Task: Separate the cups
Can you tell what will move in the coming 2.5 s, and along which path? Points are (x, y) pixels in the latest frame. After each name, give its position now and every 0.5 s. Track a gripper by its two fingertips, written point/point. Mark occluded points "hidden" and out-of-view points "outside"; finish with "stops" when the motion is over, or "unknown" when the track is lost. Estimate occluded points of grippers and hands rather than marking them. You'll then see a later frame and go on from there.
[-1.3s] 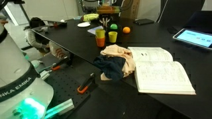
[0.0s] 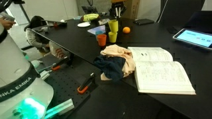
yellow cup: (113, 26) (116, 30) (119, 34) (122, 37) (126, 38) (128, 39)
gripper: (118, 21)/(118, 21) (124, 25)/(124, 25) (125, 31)/(125, 31) (127, 33)/(126, 33) (130, 33)/(127, 33) (134, 34)/(125, 34)

